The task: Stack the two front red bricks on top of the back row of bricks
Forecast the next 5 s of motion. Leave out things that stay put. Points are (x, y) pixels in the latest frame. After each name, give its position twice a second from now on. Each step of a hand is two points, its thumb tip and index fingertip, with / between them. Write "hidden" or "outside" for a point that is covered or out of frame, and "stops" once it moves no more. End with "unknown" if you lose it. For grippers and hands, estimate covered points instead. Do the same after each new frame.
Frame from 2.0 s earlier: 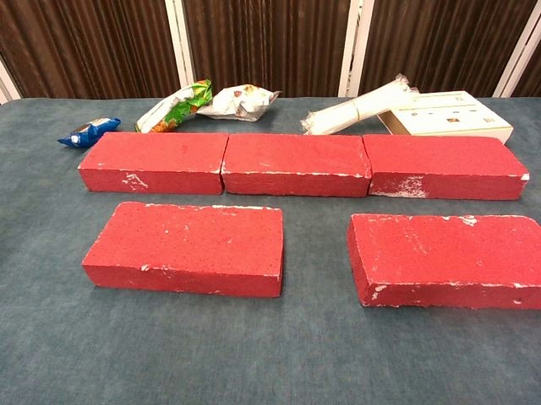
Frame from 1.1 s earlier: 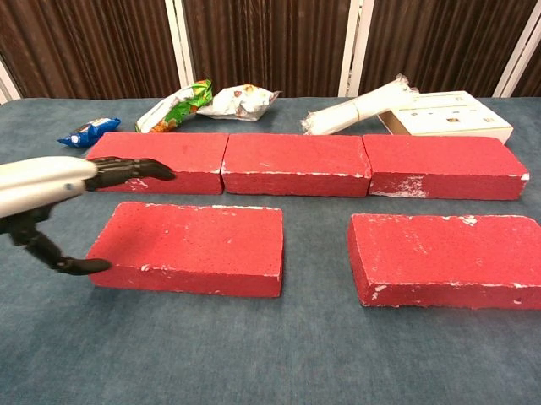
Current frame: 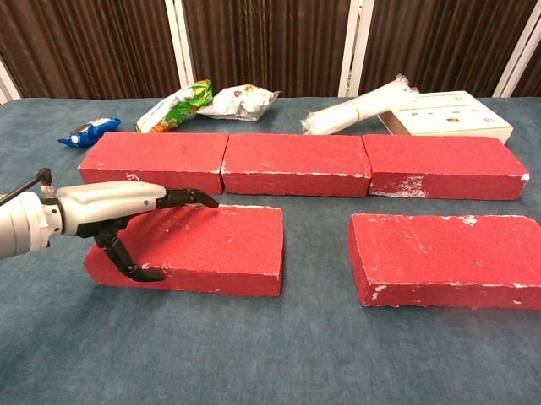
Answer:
red brick: (188, 248) (186, 244) (175, 207) (184, 120) (213, 105) (219, 126) (217, 133) (212, 136) (210, 138) stops
left robot hand: (163, 276)/(217, 205) (160, 273)/(212, 202) (150, 237)/(199, 159) (164, 149)/(203, 76) (198, 127)/(228, 68) (203, 146)/(236, 88) (200, 152)/(235, 95) (195, 155)/(229, 99) (193, 157)/(227, 103) (193, 158)/(229, 106) (191, 161)/(229, 109)

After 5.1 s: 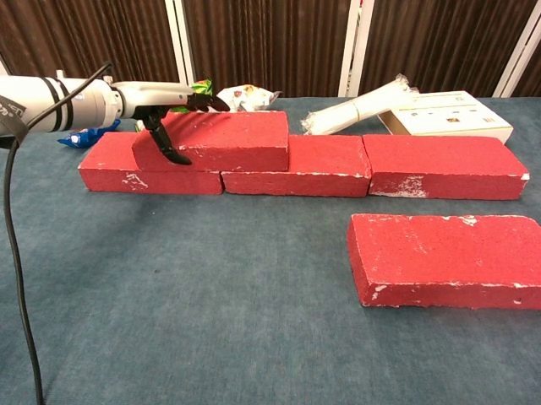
red brick: (456, 261) (456, 261) (456, 261) (456, 261) (458, 241) (434, 145) (401, 105) (383, 128) (374, 136) stops
left robot hand: (190, 162)/(229, 110) (122, 165)/(164, 88) (28, 153)/(30, 74) (8, 146)/(0, 70) (8, 144)/(0, 69) (6, 145)/(0, 70) (6, 149)/(0, 72) outside outside (2, 143)/(0, 70) (2, 143)/(0, 70)
right robot hand: outside (539, 253)/(522, 162) (491, 284)/(442, 186) (447, 304)/(395, 209) (431, 280)/(393, 191) (404, 180)/(373, 101) (378, 134)/(348, 71) (363, 154)/(335, 96) (353, 162)/(325, 105) (354, 164)/(327, 108) (352, 166)/(325, 109)

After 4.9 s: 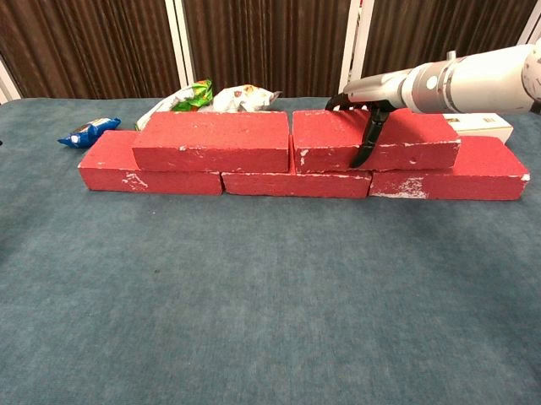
left robot hand: (2, 143)/(0, 70) (2, 143)/(0, 70) (2, 143)/(0, 70) (2, 143)/(0, 70) (3, 143)/(0, 70) (3, 143)/(0, 70) (4, 142)/(0, 70) (9, 146)/(0, 72) (11, 150)/(0, 74) (9, 149)/(0, 74) (5, 143)/(0, 70)
right robot hand: (352, 166)/(325, 110) (353, 166)/(325, 109) (353, 167)/(326, 110) (354, 169)/(326, 111) (355, 169)/(327, 111) (358, 161)/(329, 104) (424, 137)/(392, 75) (483, 140)/(465, 97) (474, 151)/(468, 127) (457, 151)/(448, 130) (453, 150)/(439, 116)

